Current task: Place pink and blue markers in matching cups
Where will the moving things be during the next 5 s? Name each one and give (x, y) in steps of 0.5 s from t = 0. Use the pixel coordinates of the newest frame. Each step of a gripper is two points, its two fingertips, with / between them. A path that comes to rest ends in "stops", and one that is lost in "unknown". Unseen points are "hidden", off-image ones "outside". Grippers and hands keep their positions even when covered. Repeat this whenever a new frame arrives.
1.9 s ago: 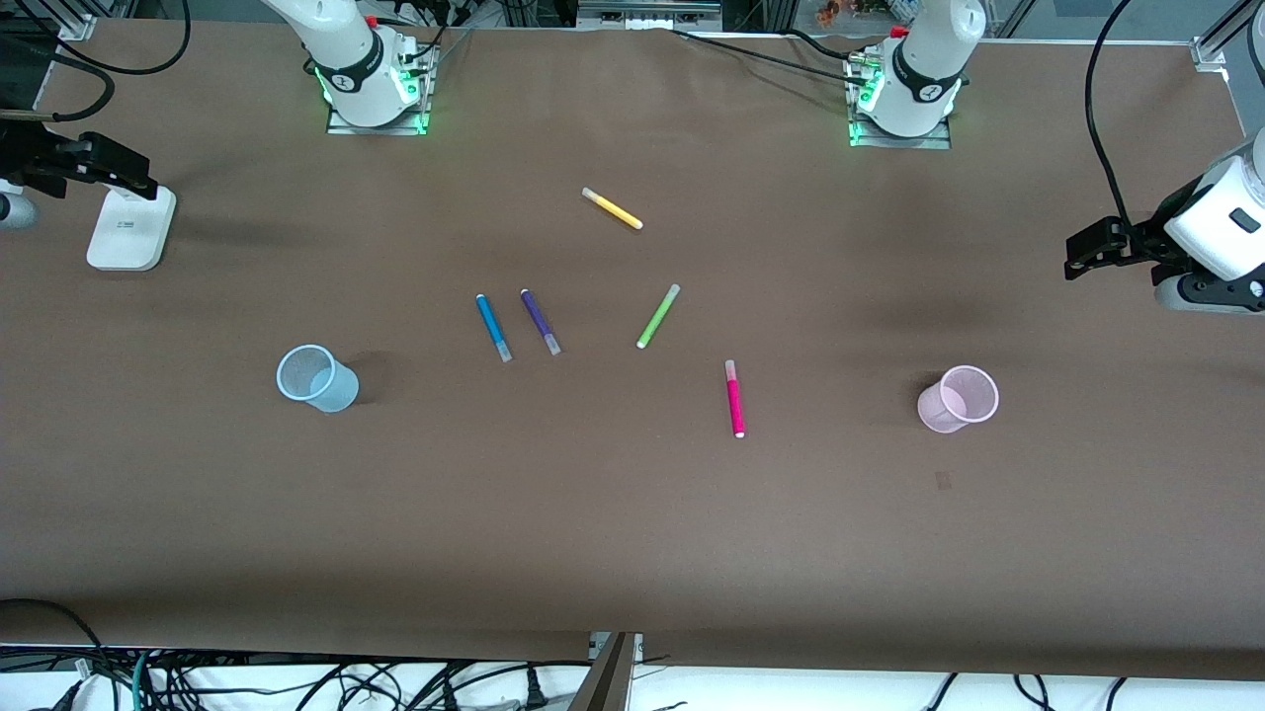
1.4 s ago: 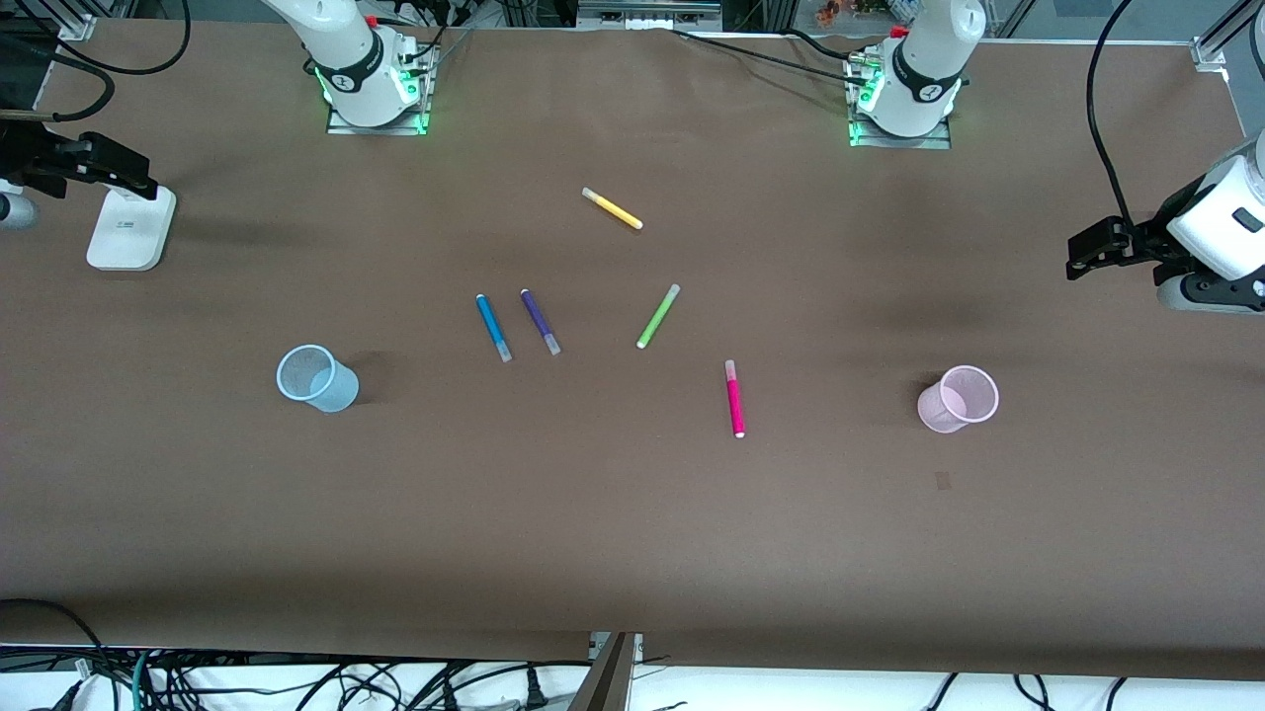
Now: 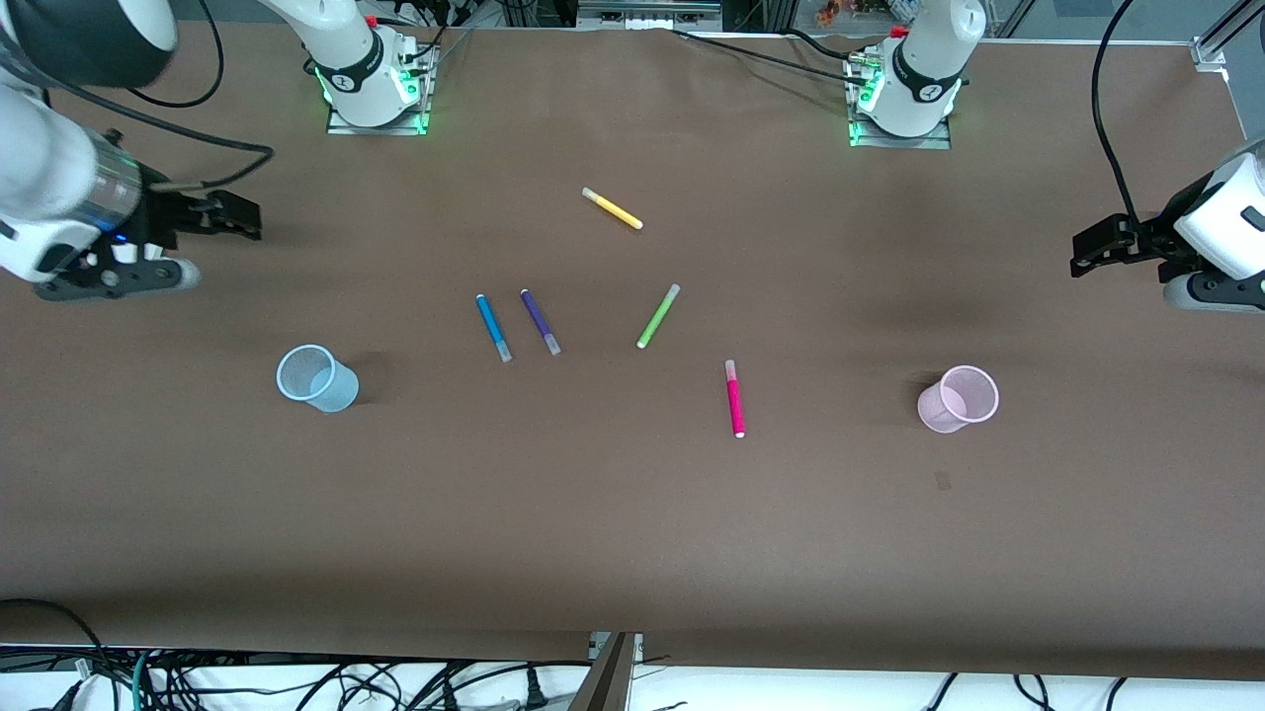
robot's left gripper: (1075, 269)/(1157, 274) (1074, 273)/(1155, 278) (1074, 273)/(1155, 278) (1074, 273)/(1156, 278) (1073, 274)/(1154, 279) (1079, 275)/(1161, 279) (1081, 278)/(1162, 282) (1077, 282)/(1158, 287) (1053, 295)/(1131, 301) (937, 306)/(1006, 319) (791, 316)/(854, 319)
robot's right gripper: (177, 242)/(253, 233) (260, 288)/(328, 275) (337, 325)/(398, 308) (400, 347)/(456, 329) (442, 358)/(494, 342) (464, 355)/(514, 340) (473, 352)/(522, 336) (474, 352)/(522, 337) (476, 353)/(521, 338) (484, 352)/(512, 342) (493, 350)/(501, 347)

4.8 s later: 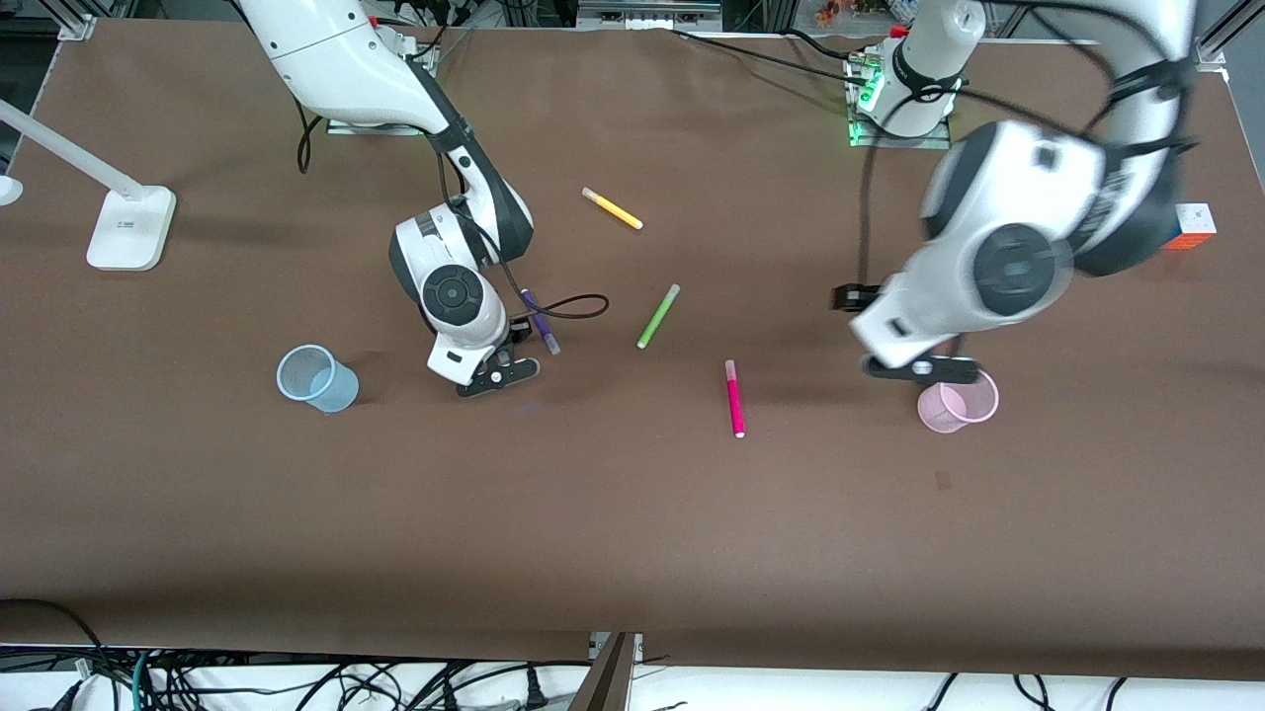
blue marker: (492, 328) hidden hidden hidden hidden hidden hidden (318, 350) (312, 353) (317, 371) (318, 371)
pink marker: (733, 399) (733, 399) (733, 399) (733, 399) (733, 399) hidden hidden hidden hidden (1023, 355) (973, 398)
robot's left gripper: (846, 305)/(912, 309) (768, 332)/(826, 335) (711, 363)/(765, 366) (694, 359)/(745, 363) (703, 363)/(742, 370) (726, 361)/(735, 363) (796, 332)/(804, 336) (902, 301)/(910, 308) (1021, 309)/(1029, 318) (1050, 334)/(1056, 344) (1045, 337)/(1057, 355)
robot's right gripper: (489, 351)/(505, 345) (492, 351)/(501, 349) (464, 365)/(474, 361) (418, 355)/(427, 349) (356, 341)/(362, 332) (318, 350)/(321, 339) (327, 354)/(327, 343) (324, 355)/(324, 344) (323, 353)/(322, 342) (322, 362)/(319, 333) (302, 383)/(303, 322)

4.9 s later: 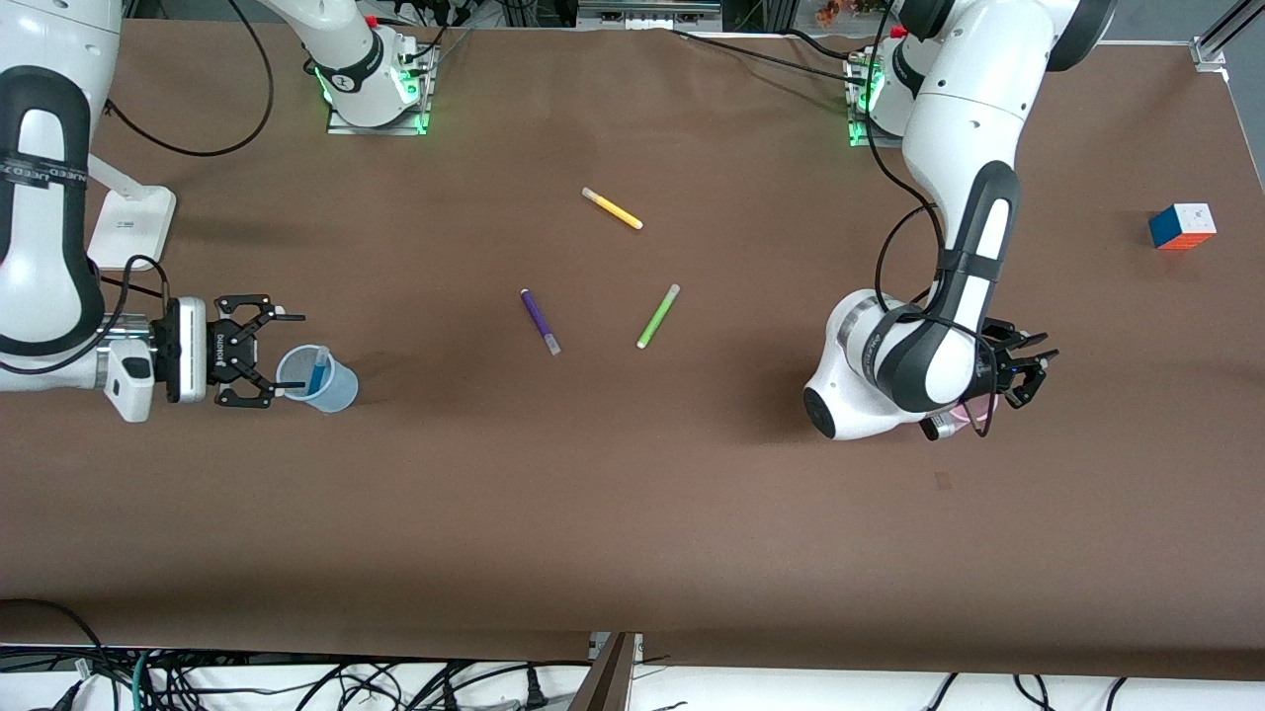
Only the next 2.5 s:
robot's left gripper: (1046, 339)/(1056, 353) (997, 323)/(1038, 369) (972, 326)/(1037, 354) (1002, 331)/(1081, 336) (1074, 322)/(1153, 315) (1095, 296)/(1175, 287)
robot's right gripper: (305, 382)/(305, 321) (265, 386)/(281, 330) (251, 362)/(289, 326) (240, 325)/(295, 314) (220, 283)/(284, 283) (146, 255)/(217, 258)

